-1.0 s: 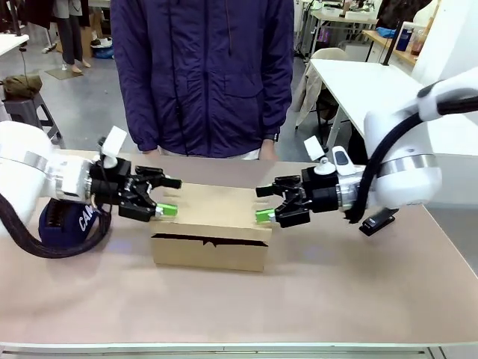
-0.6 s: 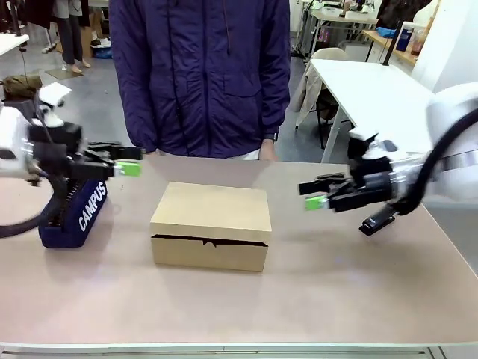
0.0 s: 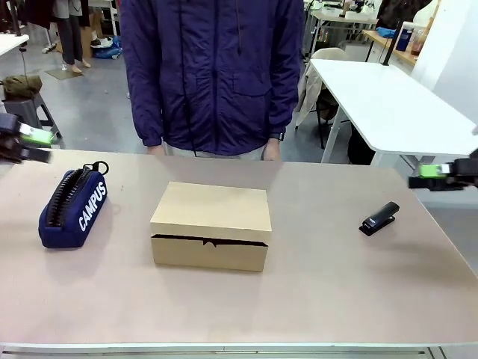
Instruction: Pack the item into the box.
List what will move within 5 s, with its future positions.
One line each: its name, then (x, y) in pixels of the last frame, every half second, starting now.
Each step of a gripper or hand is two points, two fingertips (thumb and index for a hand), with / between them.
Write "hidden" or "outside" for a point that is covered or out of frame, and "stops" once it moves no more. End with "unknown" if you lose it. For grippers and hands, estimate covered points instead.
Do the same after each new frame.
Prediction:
cardboard box: (211, 227) (211, 227) (211, 227) (211, 227) (211, 227) (213, 219) (219, 207) (221, 207) (222, 209) stops
hand on the left: (165, 159)/(161, 168) (179, 159)/(175, 168) (181, 160)/(176, 168) (179, 156)/(174, 162) (162, 165)/(157, 186) (176, 162)/(176, 179) (185, 174)/(200, 187) (157, 207)/(178, 241) (170, 189)/(176, 208) (183, 171)/(173, 175) (184, 173)/(174, 177)
hand on the right: (264, 163)/(269, 171) (273, 164)/(278, 171) (274, 165)/(278, 172) (270, 160)/(275, 166) (278, 171)/(279, 189) (287, 187)/(283, 210) (271, 174)/(262, 192) (241, 147)/(230, 164) (251, 164)/(253, 178) (260, 181)/(276, 191) (260, 183)/(276, 193)
robot's left gripper: (53, 143)/(54, 158) outside/(9, 150) stops
robot's right gripper: (406, 182)/(418, 170) (439, 192)/(456, 170) stops

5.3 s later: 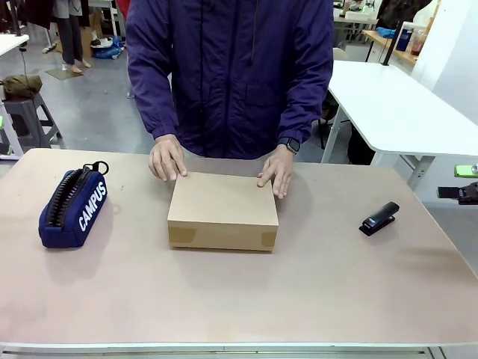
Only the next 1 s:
hand on the left: (184, 174)/(174, 179) (178, 168)/(169, 174) (171, 162)/(165, 169)
hand on the right: (260, 185)/(276, 194) (263, 175)/(274, 184) (267, 165)/(273, 173)

